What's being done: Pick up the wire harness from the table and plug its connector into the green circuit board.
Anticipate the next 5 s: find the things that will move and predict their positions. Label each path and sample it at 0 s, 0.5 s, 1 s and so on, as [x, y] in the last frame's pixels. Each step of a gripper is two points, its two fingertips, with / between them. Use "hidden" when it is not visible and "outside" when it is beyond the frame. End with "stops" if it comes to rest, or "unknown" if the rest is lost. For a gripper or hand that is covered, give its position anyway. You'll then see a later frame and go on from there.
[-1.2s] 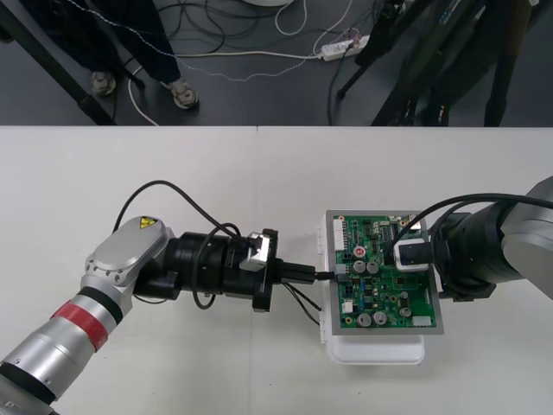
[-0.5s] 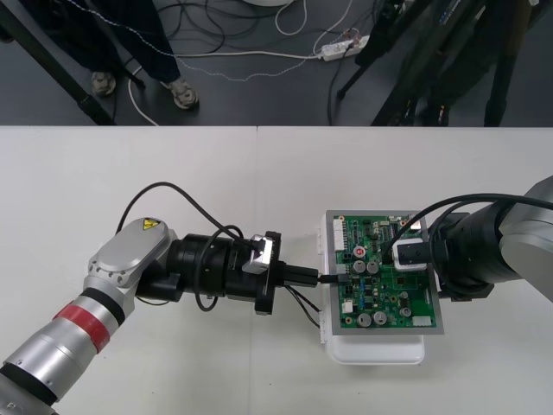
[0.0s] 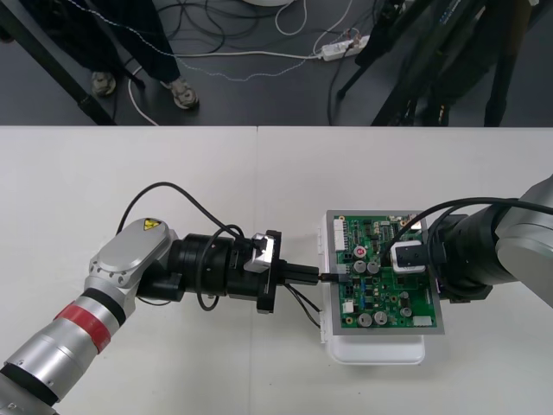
robot's left gripper: [312, 283]/[313, 281] [313, 283]/[314, 282] [314, 283]/[314, 281] [319, 286]/[319, 285] [322, 285]/[322, 284] [323, 287]/[323, 283] [321, 308]/[324, 261] [241, 276]/[245, 230] [164, 213]/[167, 163] [143, 161]/[146, 105] [145, 132]/[151, 71]
robot's right gripper: [438, 288]/[429, 234] [438, 288]/[429, 234] [438, 288]/[429, 234] [438, 288]/[429, 234] [438, 288]/[429, 234] [438, 288]/[429, 234] [438, 289]/[428, 235] [438, 291]/[428, 237] [470, 293]/[456, 236] [474, 248]/[466, 184] [475, 228]/[457, 158]

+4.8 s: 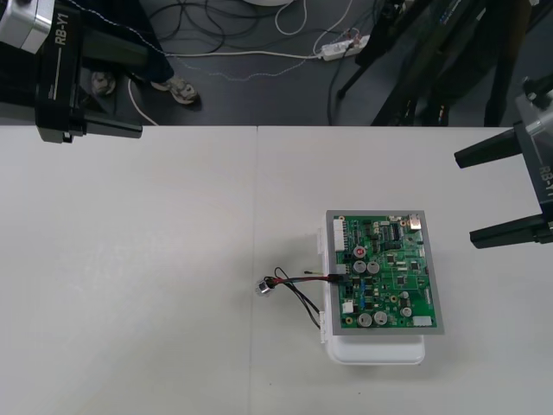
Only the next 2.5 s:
robot's left gripper: [139, 131]/[145, 68] [151, 138]/[158, 75] stops
robot's right gripper: [469, 233]/[456, 163] [485, 230]/[460, 144] [499, 252]/[461, 161] stops

